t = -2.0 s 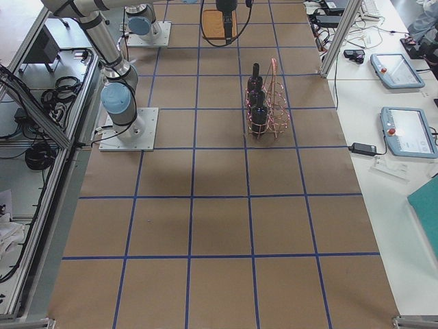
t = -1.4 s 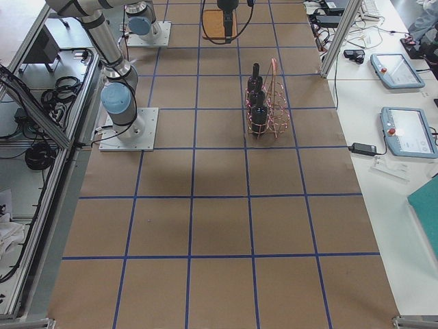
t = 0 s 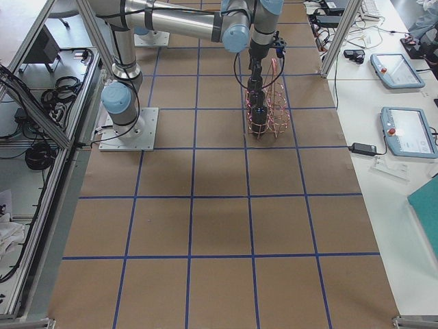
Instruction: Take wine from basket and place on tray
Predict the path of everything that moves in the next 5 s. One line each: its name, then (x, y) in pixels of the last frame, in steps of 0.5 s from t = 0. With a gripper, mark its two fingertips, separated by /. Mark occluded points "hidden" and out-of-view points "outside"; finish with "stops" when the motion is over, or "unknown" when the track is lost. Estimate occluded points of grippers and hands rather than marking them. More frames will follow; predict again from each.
dark wine bottle: (257, 101) (257, 101) (258, 98) (258, 94) (257, 80) (246, 67) (236, 55) (227, 43) (229, 40) (232, 36) (233, 36)
black robot gripper: (256, 80)/(256, 74) (258, 86)/(258, 81) (259, 84)/(259, 80) (260, 77)/(260, 74) (259, 58)/(259, 55) (247, 46)/(246, 43) (235, 34)/(234, 31) (225, 24)/(224, 20) (227, 21)/(226, 17) (229, 18)/(228, 15) (230, 18)/(229, 14)

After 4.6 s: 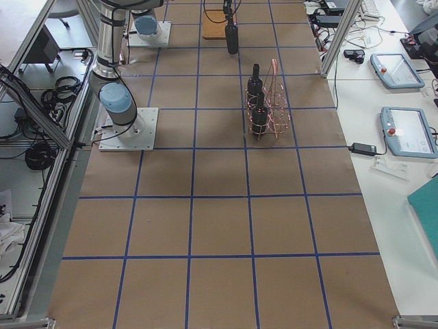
black robot gripper: (229, 17)/(228, 14) (230, 18)/(229, 14) (230, 19)/(230, 14) (233, 27)/(232, 22) (235, 37)/(235, 32) (237, 43)/(237, 38) stops

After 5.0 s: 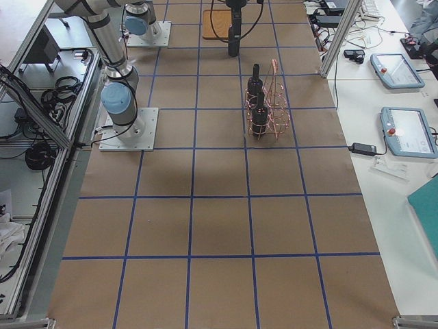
dark wine bottle: (234, 37) (235, 32) (237, 26) (237, 20) (232, 7) (226, 5) (222, 7) stops

